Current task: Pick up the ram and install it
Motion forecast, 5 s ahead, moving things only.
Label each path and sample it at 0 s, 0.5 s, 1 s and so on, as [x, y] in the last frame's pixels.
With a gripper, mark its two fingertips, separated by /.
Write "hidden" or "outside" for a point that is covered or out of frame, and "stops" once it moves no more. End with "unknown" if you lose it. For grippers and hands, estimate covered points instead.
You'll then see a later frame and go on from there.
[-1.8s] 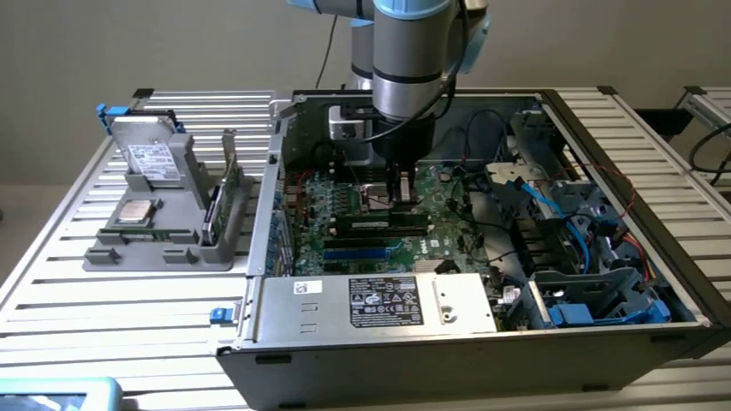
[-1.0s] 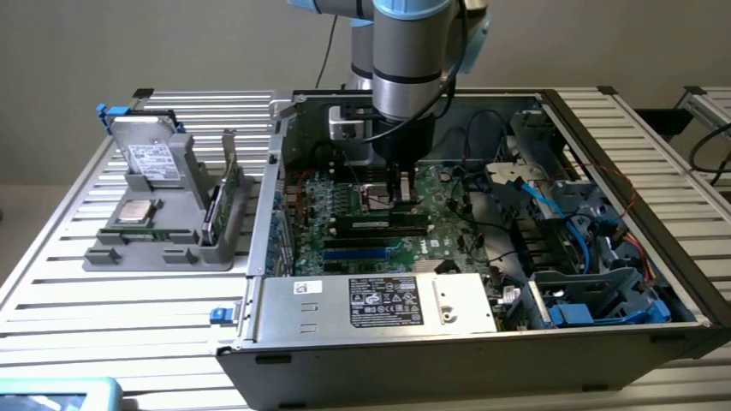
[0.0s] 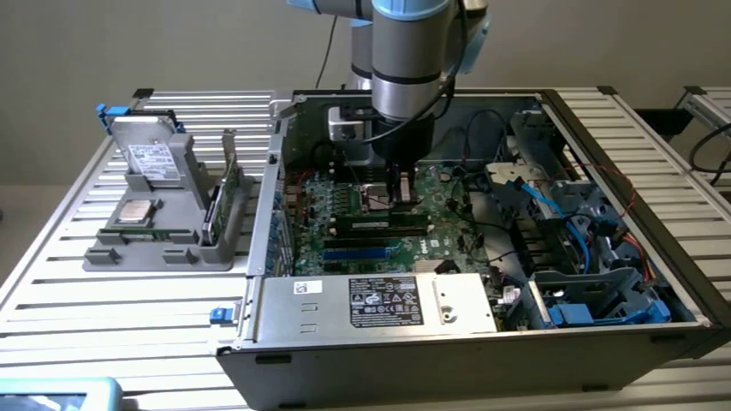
gripper: [395, 220]/[395, 221] [395, 220]/[395, 221] [395, 220]/[395, 221] [395, 221]/[395, 222] [395, 221]/[395, 222] [395, 221]/[395, 222] [395, 219]/[396, 223] [397, 212]/[399, 220] [405, 209]/[407, 217] stops

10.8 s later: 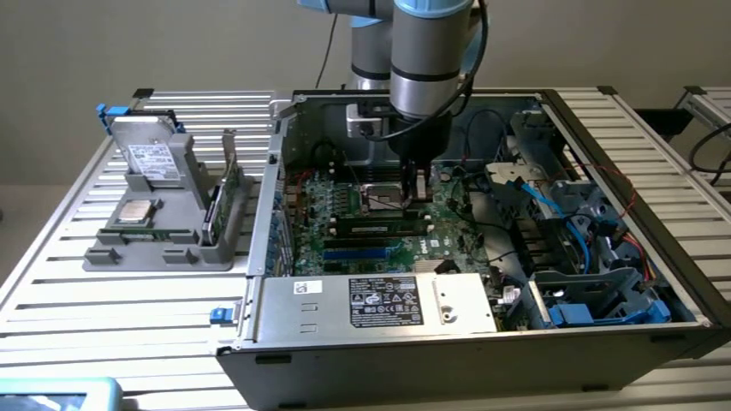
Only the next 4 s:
gripper: [409, 218]/[409, 218] [409, 219]/[409, 219] [409, 219]/[409, 220] [409, 220]/[409, 220] [408, 220]/[409, 221] [404, 216]/[404, 217] [394, 216]/[394, 216] [380, 217]/[380, 217] [375, 219]/[375, 219]

